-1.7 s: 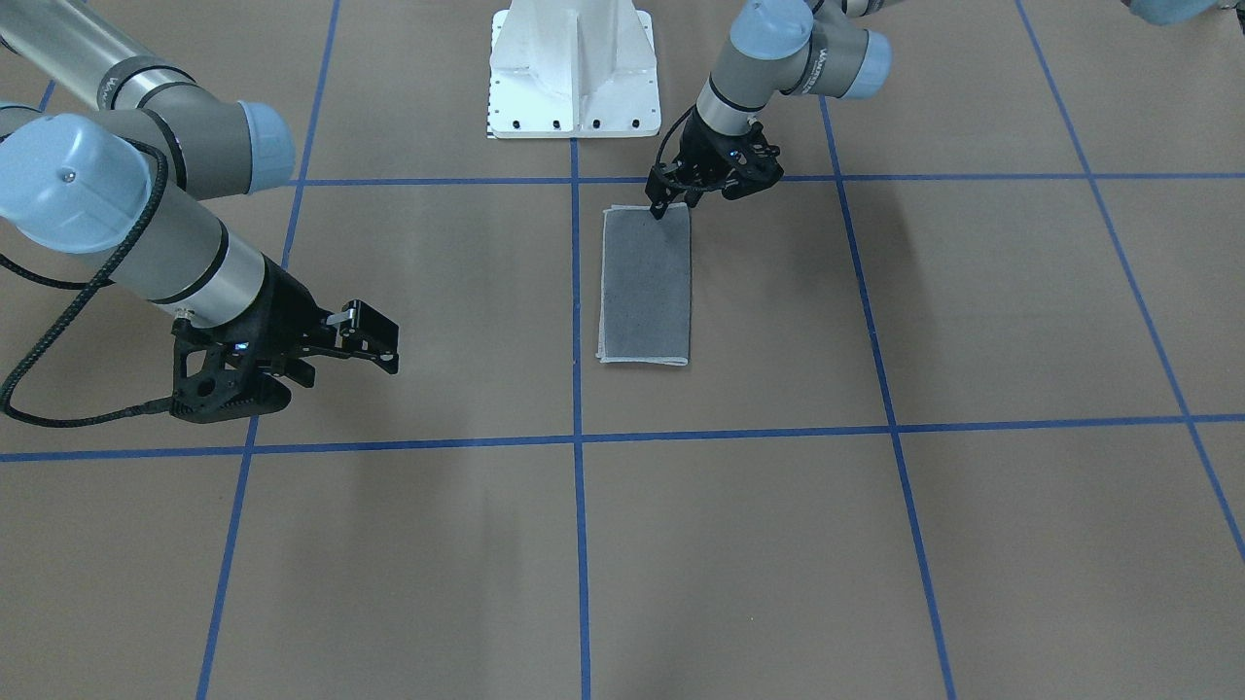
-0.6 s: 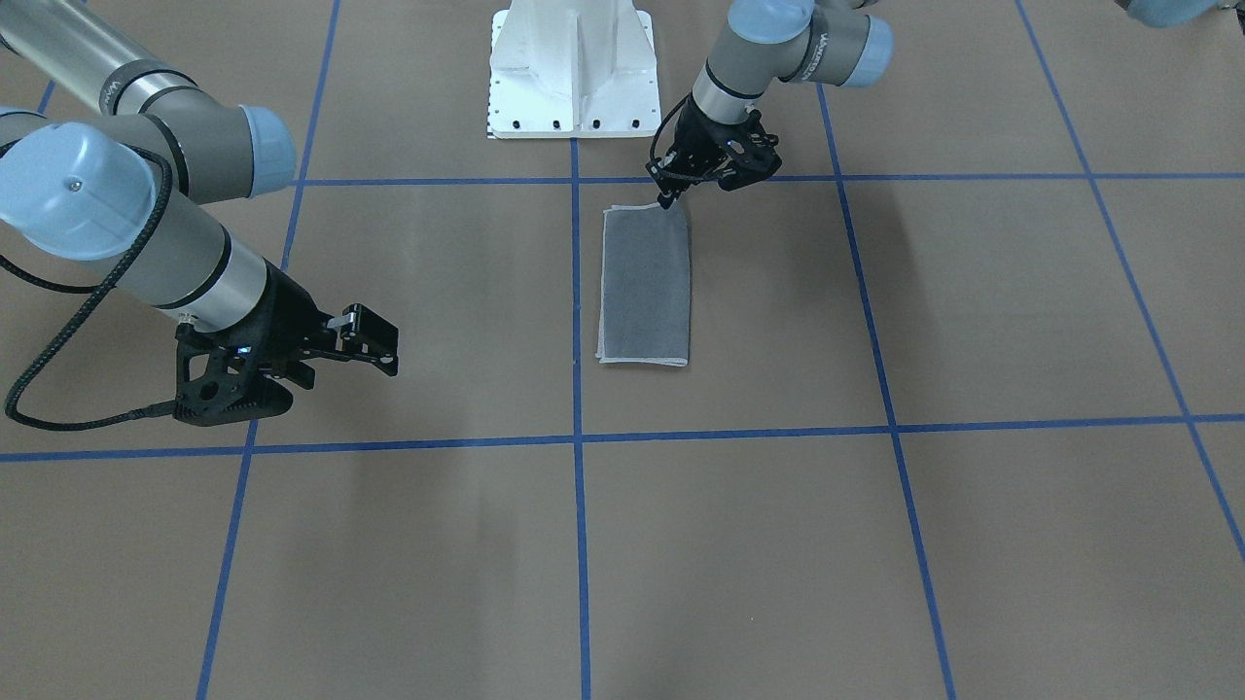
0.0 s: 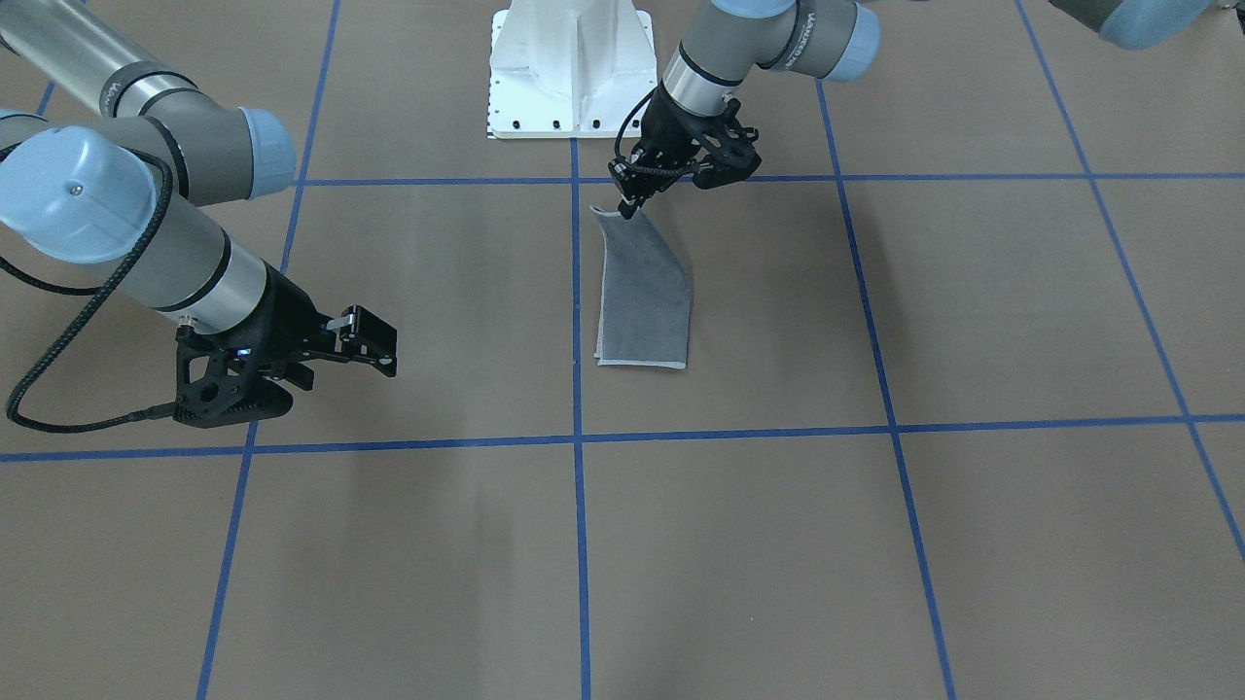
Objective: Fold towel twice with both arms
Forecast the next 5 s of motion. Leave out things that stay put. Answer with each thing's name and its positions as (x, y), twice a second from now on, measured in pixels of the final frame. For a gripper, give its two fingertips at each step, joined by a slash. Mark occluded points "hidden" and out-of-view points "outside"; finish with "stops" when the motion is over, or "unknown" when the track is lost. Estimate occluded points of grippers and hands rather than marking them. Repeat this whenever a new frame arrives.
grey towel with pink inner side: (642, 292) (643, 310) (645, 323) stops
robot's left gripper: (627, 216)/(626, 216) (630, 280)/(629, 280) (651, 322)/(651, 323) (669, 336)/(652, 345) (690, 334)/(645, 360) (675, 338)/(629, 365) (679, 361)/(634, 389) (693, 379)/(648, 408) (743, 409)/(692, 438) (943, 424)/(871, 440) (1168, 389)/(1083, 396)
robot's right gripper: (393, 370)/(317, 383) (392, 373)/(316, 386) (392, 377)/(316, 389) (393, 378)/(317, 390) (393, 379)/(317, 391) (392, 381)/(316, 392) (391, 383)/(315, 394) (390, 385)/(314, 395) (380, 401)/(301, 413) (348, 444)/(266, 462) (271, 483)/(184, 496)

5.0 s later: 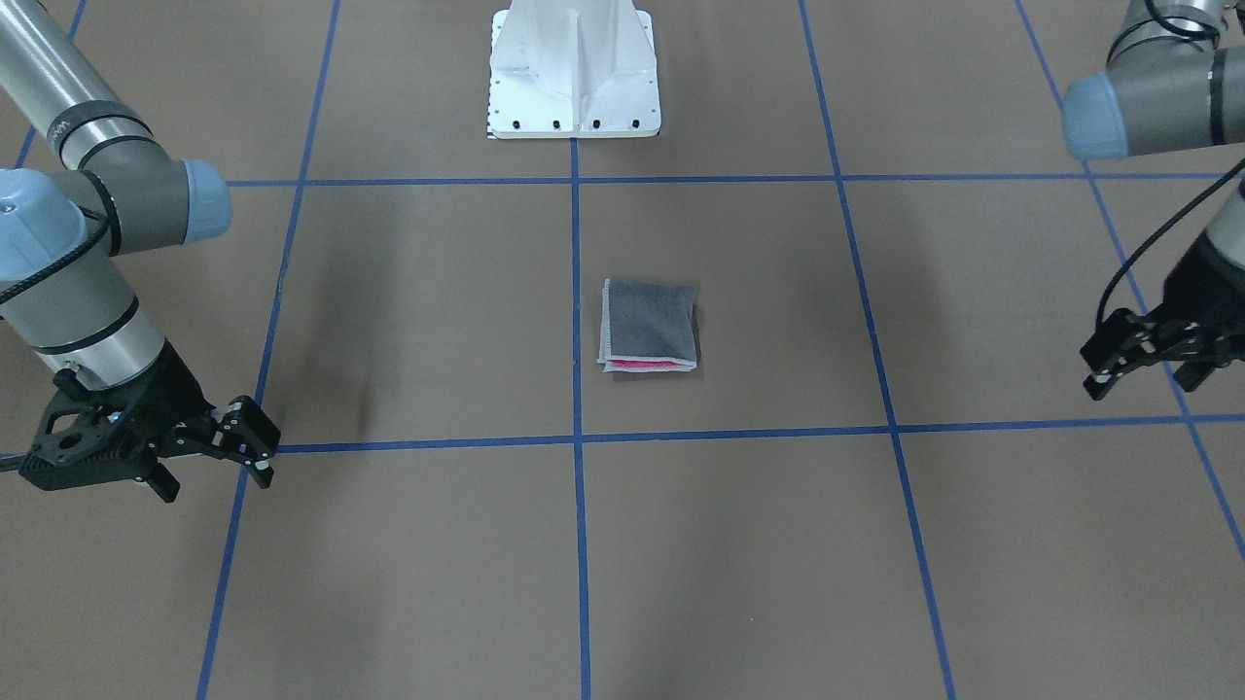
robot's left gripper: (1168, 389)/(1083, 396) outside/(1167, 376) outside/(1202, 352) outside outside outside outside stops
robot's right gripper: (271, 483)/(184, 496) (112, 510)/(10, 521) outside outside outside outside outside outside outside outside outside

